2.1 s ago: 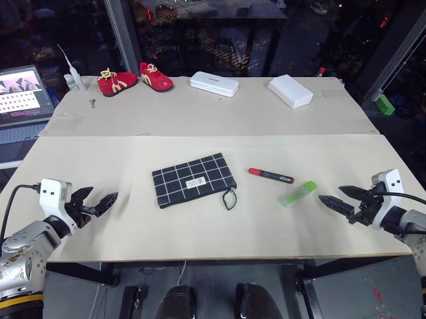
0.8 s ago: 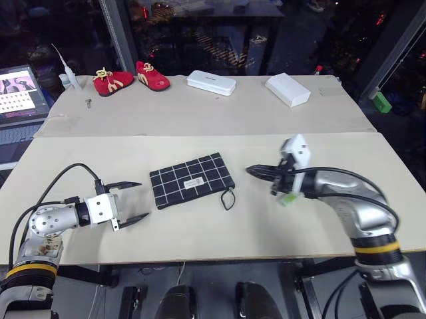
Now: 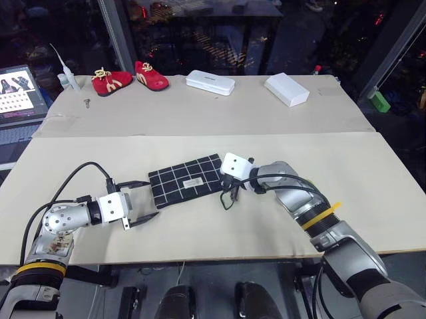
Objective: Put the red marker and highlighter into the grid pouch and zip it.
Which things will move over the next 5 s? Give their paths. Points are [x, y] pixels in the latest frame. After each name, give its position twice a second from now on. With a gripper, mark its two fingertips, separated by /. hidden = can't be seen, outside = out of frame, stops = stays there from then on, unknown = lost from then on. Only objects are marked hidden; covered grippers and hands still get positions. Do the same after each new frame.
black grid zipper pouch: [194, 180] [194, 180] [193, 179] [192, 176] [190, 169] [188, 161] [190, 162] [190, 162] [190, 163] [193, 162] [196, 161]
left gripper: [151, 183]/[159, 212] [159, 176]/[168, 205] [166, 179]/[176, 203] [172, 191]/[176, 195] [171, 183]/[175, 187] [170, 172]/[172, 175] [172, 171]/[175, 174] [173, 171]/[176, 174] [172, 170]/[175, 173] [174, 169]/[177, 172] [177, 169]/[180, 173]
right gripper: [217, 178]/[216, 180] [218, 179]/[216, 181] [218, 178]/[217, 180] [219, 175]/[217, 178] [233, 162]/[226, 171] [251, 155]/[237, 166] [236, 158]/[227, 165] [217, 165]/[214, 168] [196, 174]/[194, 176] [176, 173]/[173, 175] [216, 181]/[204, 198]

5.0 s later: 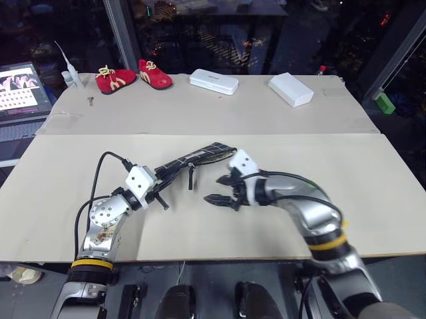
green highlighter: hidden [299, 194] [299, 193] [300, 192] [301, 191] [314, 179] [293, 162] [238, 168] [234, 167] [234, 163] [224, 165]
right gripper: [216, 181]/[204, 198] [288, 161]/[265, 168] [296, 175]/[275, 179] [301, 183]/[282, 185] [306, 191]/[290, 191] [316, 182]/[306, 183] [297, 165]/[290, 169] [245, 164]/[242, 173] [241, 162]/[239, 172] [239, 159]/[237, 169] [225, 161]/[223, 170]

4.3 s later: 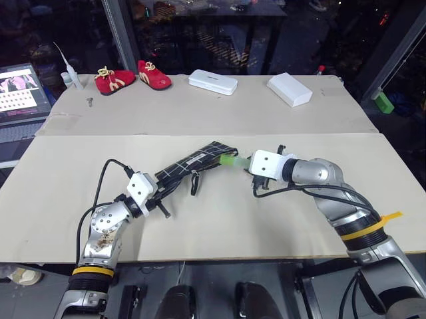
red-capped black marker: hidden hidden hidden hidden hidden [271, 175] [270, 176] [264, 157] [241, 156] [224, 165] hidden
green highlighter: [238, 162] [228, 164] [218, 166] [210, 168] hidden hidden hidden hidden hidden hidden hidden
left gripper: [179, 177]/[182, 180] [179, 177]/[181, 180] [179, 177]/[181, 180] [177, 176]/[180, 179] [175, 174]/[178, 177] [173, 172]/[175, 176] [172, 171]/[175, 175] [172, 171]/[175, 174] [174, 171]/[176, 174] [178, 174]/[181, 177] [181, 176]/[183, 180]
right gripper: [245, 159]/[243, 169] [231, 160]/[229, 170] [216, 161]/[214, 170] [212, 162]/[209, 173] [241, 162]/[233, 174] [269, 162]/[256, 176] [273, 171]/[264, 180] [268, 156]/[263, 162] [245, 152]/[242, 160] [221, 159]/[220, 168] [201, 165]/[201, 173]

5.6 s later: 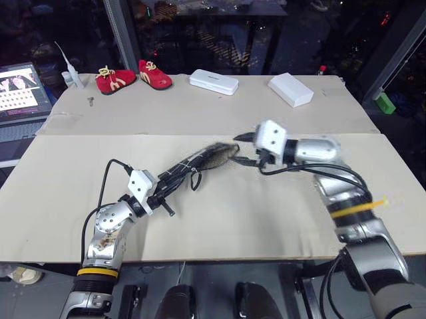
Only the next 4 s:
black grid zipper pouch: [198, 163] [200, 164] [201, 165] [202, 166] [205, 167] [209, 168] [224, 174] [237, 187] [237, 190]
left gripper: [182, 176]/[184, 179] [182, 176]/[184, 179] [182, 176]/[184, 179] [182, 175]/[184, 179] [183, 176]/[186, 179] [185, 176]/[188, 179] [199, 180]/[202, 184] [211, 184]/[217, 195] [188, 165]/[203, 181]
right gripper: [233, 139]/[228, 158] [218, 151]/[214, 165] [203, 164]/[200, 171] [192, 173]/[190, 176] [223, 179]/[220, 182] [253, 184]/[250, 187] [284, 188]/[275, 200] [310, 185]/[298, 198] [315, 180]/[302, 191]

